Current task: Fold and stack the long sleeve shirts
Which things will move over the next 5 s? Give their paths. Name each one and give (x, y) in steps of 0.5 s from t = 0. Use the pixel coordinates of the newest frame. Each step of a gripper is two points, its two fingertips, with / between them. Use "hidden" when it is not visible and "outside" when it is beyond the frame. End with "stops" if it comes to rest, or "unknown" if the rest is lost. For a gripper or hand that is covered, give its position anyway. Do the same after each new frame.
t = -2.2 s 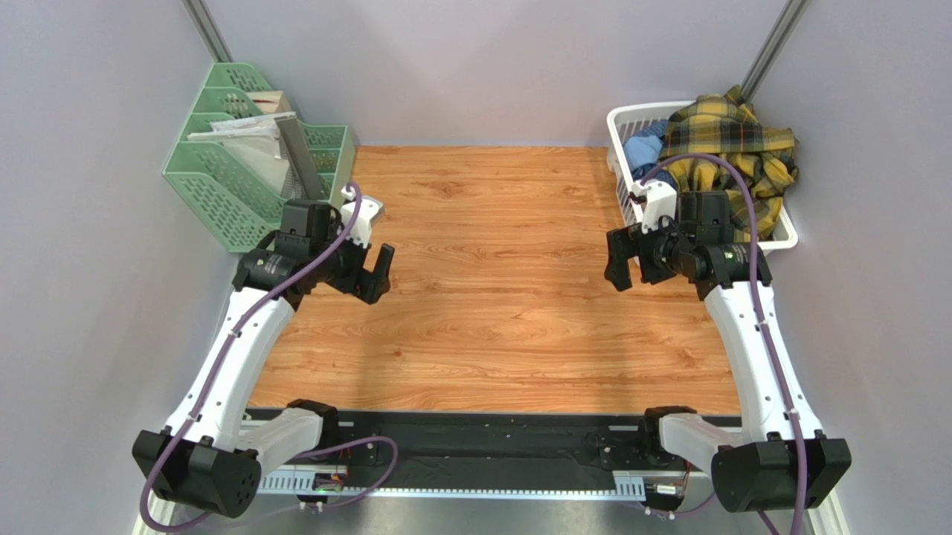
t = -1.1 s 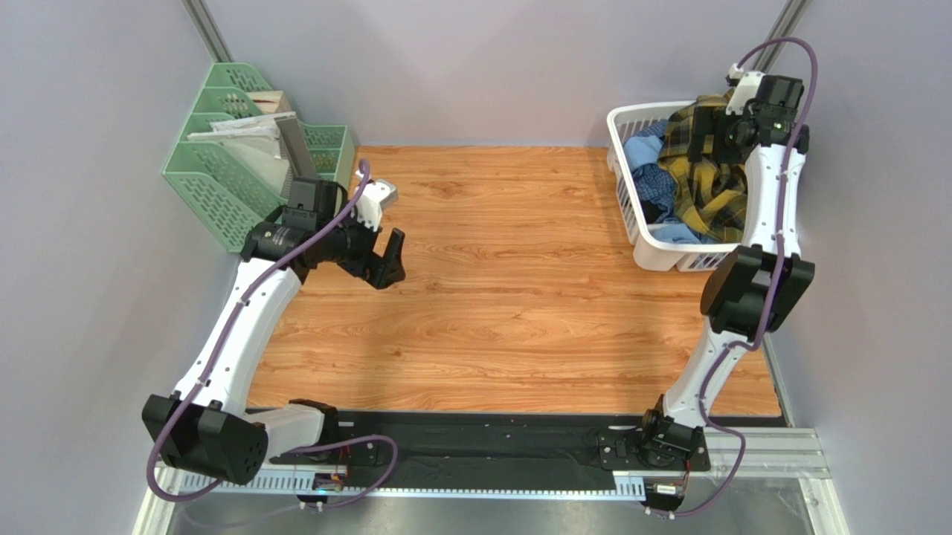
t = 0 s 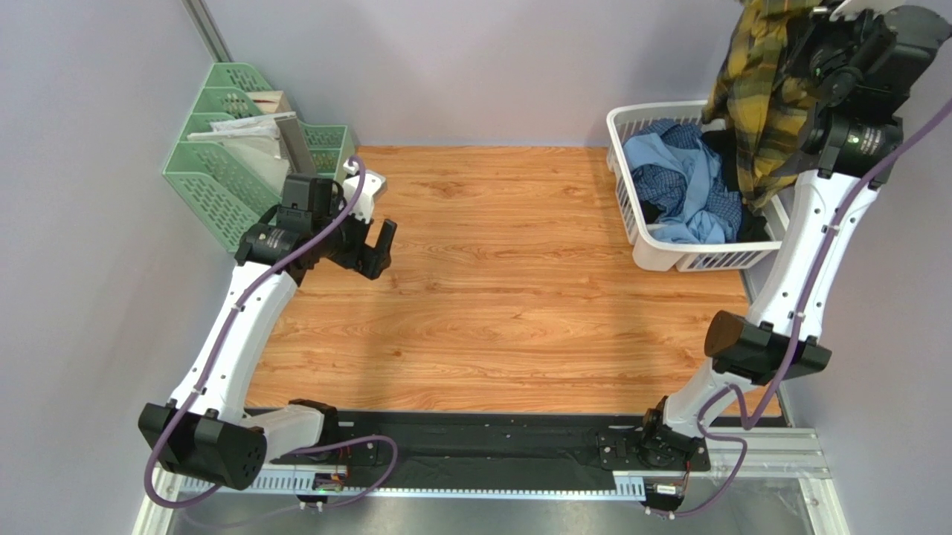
yellow plaid long sleeve shirt: (768, 92) (663, 107) (528, 191) (485, 292) (485, 293) (485, 293) (486, 291) (489, 281) (491, 266) (475, 281) (483, 307)
left gripper: (393, 221)/(369, 220) (372, 204)/(348, 204) (355, 200)/(331, 202) (383, 236)/(360, 231) (390, 249)/(368, 244) (384, 249)/(363, 244) (379, 247)/(358, 243) (383, 253)/(364, 251) (393, 287)/(383, 290) (358, 277)/(349, 278) (380, 281)/(363, 284)
right gripper: (790, 62)/(796, 67) (677, 33)/(684, 39) (577, 125)/(596, 129) (572, 273)/(604, 273) (509, 323)/(530, 334) (486, 334)/(501, 343) (482, 312)/(492, 317) (518, 183)/(527, 188) (581, 70)/(586, 77) (635, 125)/(640, 132) (661, 320)/(664, 327)

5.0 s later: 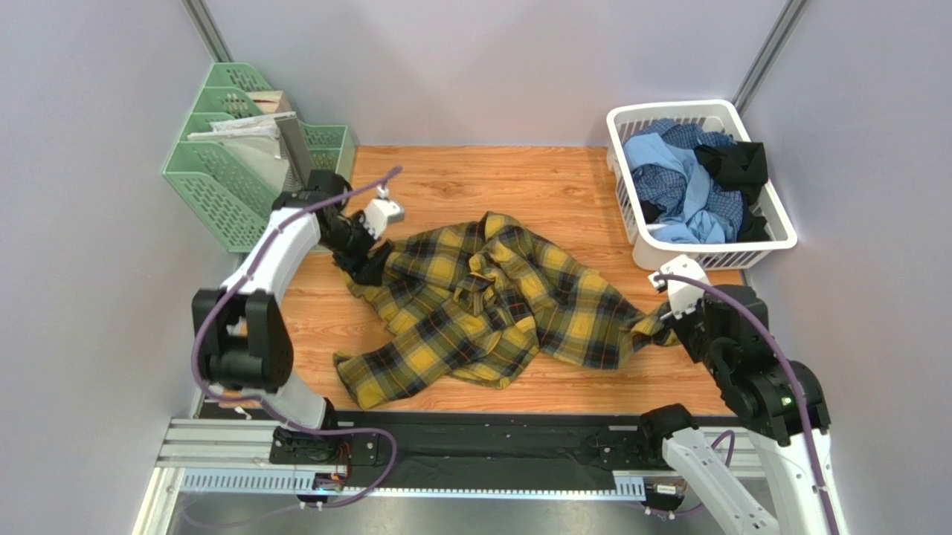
yellow plaid long sleeve shirt: (483, 308) (483, 311) (479, 294) (497, 282) (511, 304) (509, 321) (509, 321) (514, 322) (521, 324) (518, 310) (517, 299)
left gripper: (381, 281)/(363, 284) (390, 360)/(370, 363) (351, 267)/(344, 269) (289, 165)/(283, 170) (313, 170)/(308, 176) (370, 185)/(366, 191) (377, 185)/(372, 191) (377, 226)/(372, 232) (378, 266)/(373, 272) (372, 249)/(367, 255) (386, 230)/(374, 236)
right gripper: (662, 325)/(665, 333) (649, 343)/(653, 351) (674, 282)/(677, 290) (748, 218)/(751, 227) (738, 272)/(757, 269) (613, 300)/(640, 305) (536, 267)/(562, 287) (510, 254)/(534, 266) (497, 255)/(513, 256) (497, 234)/(504, 236) (516, 234)/(524, 237)

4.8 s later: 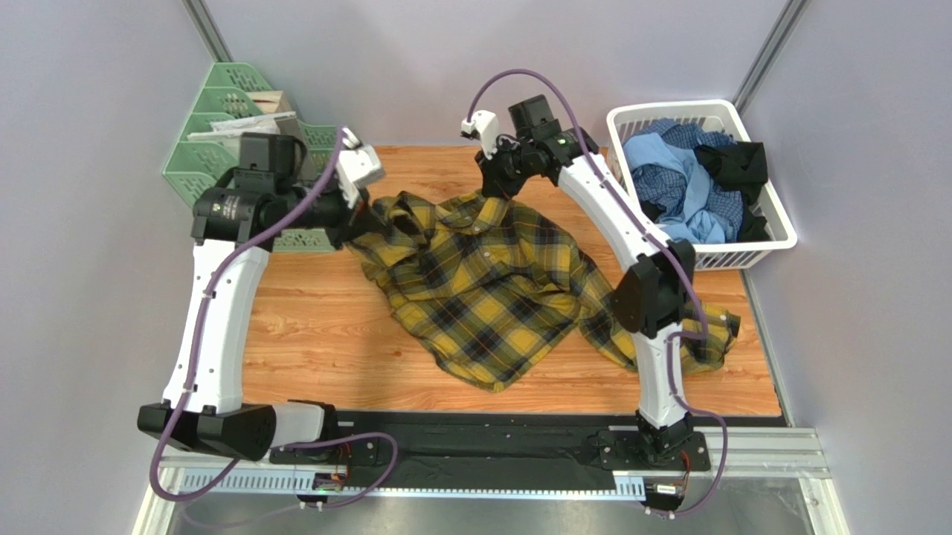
yellow plaid long sleeve shirt: (515, 288) (522, 318) (524, 323) (524, 322) (527, 322) (526, 321) (518, 294) (498, 217) (480, 278) stops
left gripper: (369, 223)/(364, 229) (416, 241)/(390, 248) (406, 237)/(385, 246) (394, 241)/(384, 246) (388, 246)/(380, 249) (379, 242)/(372, 245) (360, 213)/(354, 216) (325, 174)/(318, 181) (346, 290)/(331, 302) (357, 281)/(338, 290) (369, 285)/(348, 295)
right gripper: (492, 193)/(500, 196) (556, 301)/(564, 305) (575, 308)/(582, 312) (586, 302)/(593, 305) (560, 287)/(579, 297) (504, 314)/(521, 319) (522, 269)/(530, 274) (603, 209)/(612, 218) (589, 330)/(619, 343) (570, 374)/(597, 380) (539, 386)/(549, 389)

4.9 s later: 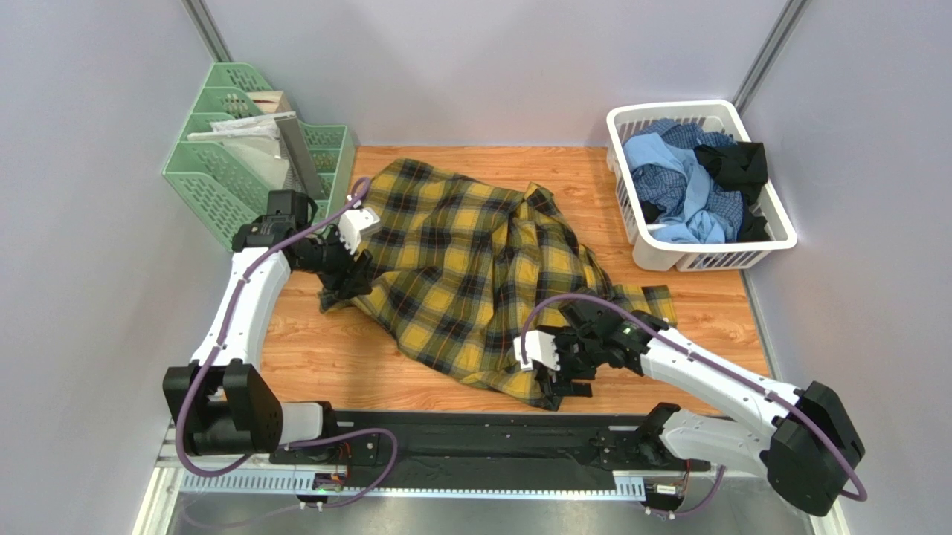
yellow plaid long sleeve shirt: (479, 278) (470, 271) (460, 255) (457, 251) (457, 251) (457, 251) (458, 256) (479, 293) (478, 295) (469, 312) (476, 314)
left gripper: (369, 287)/(348, 297) (367, 278)/(347, 288) (363, 266)/(342, 275) (361, 265)/(341, 273) (361, 267)/(341, 275) (362, 267)/(341, 275) (367, 262)/(345, 271) (394, 267)/(373, 273) (373, 285)/(360, 293) (350, 324)/(340, 330) (366, 297)/(351, 303)
right gripper: (547, 401)/(558, 404) (510, 336)/(519, 341) (516, 262)/(528, 267) (519, 252)/(533, 254) (521, 252)/(533, 254) (529, 252)/(537, 255) (588, 306)/(595, 313) (572, 298)/(591, 319) (539, 290)/(554, 294) (553, 324)/(567, 332) (607, 286)/(629, 304)

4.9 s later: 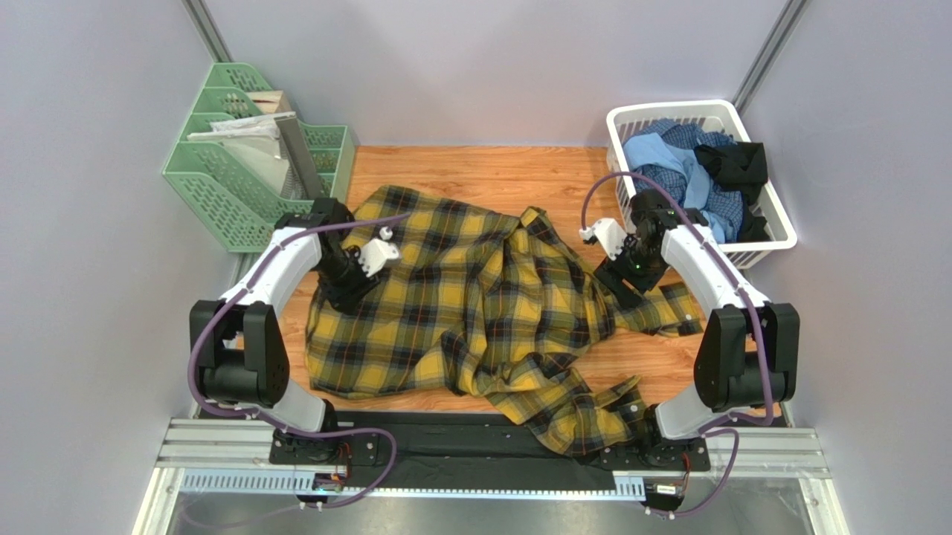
yellow plaid long sleeve shirt: (476, 314) (476, 314) (472, 313) (465, 312) (459, 314) (454, 313) (464, 306) (472, 301) (473, 305) (474, 307) (480, 315)
left gripper: (357, 303)/(342, 309) (442, 241)/(420, 250) (524, 267)/(500, 271) (520, 333)/(493, 335) (532, 303)/(515, 308) (527, 299)/(509, 305) (483, 300)/(463, 305) (438, 300)/(417, 304) (392, 296)/(372, 301) (364, 297)/(353, 303) (348, 338)/(338, 344)
right gripper: (605, 282)/(628, 302) (622, 313)/(635, 319) (622, 306)/(631, 309) (615, 283)/(624, 287) (593, 294)/(602, 297) (573, 289)/(580, 292) (571, 176)/(578, 181) (558, 89)/(565, 95) (519, 123)/(530, 129) (550, 222)/(574, 239) (578, 293)/(596, 301)

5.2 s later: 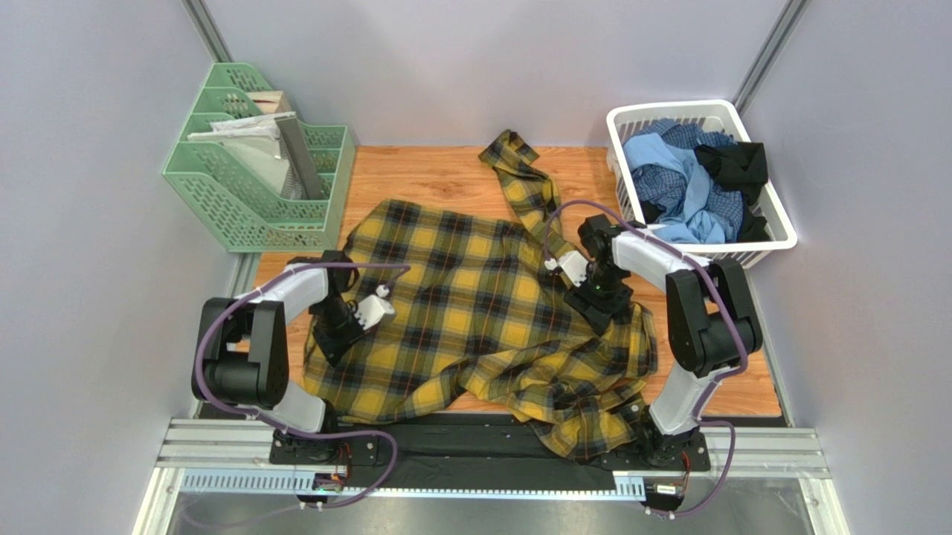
yellow plaid long sleeve shirt: (482, 318) (482, 318) (482, 318) (482, 318) (482, 315) (479, 315) (479, 315) (479, 314) (478, 303) (480, 302) (480, 288)
left gripper: (341, 355)/(332, 361) (357, 307)/(342, 315) (365, 250)/(347, 254) (370, 250)/(359, 254) (340, 291)/(331, 295) (329, 315)/(319, 321) (350, 262)/(338, 270) (363, 223)/(350, 233) (364, 248)/(354, 253) (365, 275)/(356, 283) (378, 253)/(366, 259)
right gripper: (591, 324)/(605, 328) (537, 248)/(554, 260) (481, 201)/(499, 214) (502, 183)/(514, 190) (559, 145)/(568, 150) (560, 174)/(572, 179) (572, 198)/(584, 201) (583, 217)/(593, 218) (579, 201)/(590, 203) (591, 296)/(605, 291) (591, 263)/(605, 259)

